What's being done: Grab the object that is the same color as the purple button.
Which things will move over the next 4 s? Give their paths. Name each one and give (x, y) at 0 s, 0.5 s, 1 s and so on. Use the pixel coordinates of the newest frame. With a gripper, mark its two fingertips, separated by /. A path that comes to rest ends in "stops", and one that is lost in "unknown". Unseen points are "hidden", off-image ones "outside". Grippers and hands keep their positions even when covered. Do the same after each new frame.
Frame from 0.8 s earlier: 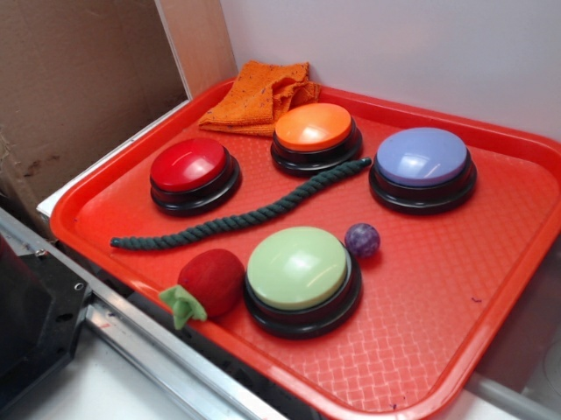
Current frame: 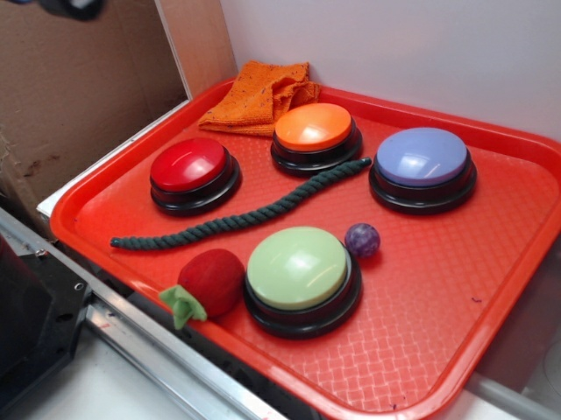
small purple marbled ball: (362, 241) (362, 241) (362, 241) (362, 241) (362, 241) (362, 241) (362, 241) (339, 161) (325, 114)
robot's right gripper: (50, 1)/(98, 16) (190, 67)/(247, 83) (289, 141)/(351, 161) (336, 183)/(400, 207) (353, 222)/(417, 255) (351, 252)/(413, 288) (358, 256)/(401, 280) (337, 200)/(374, 229) (317, 93)/(361, 115)

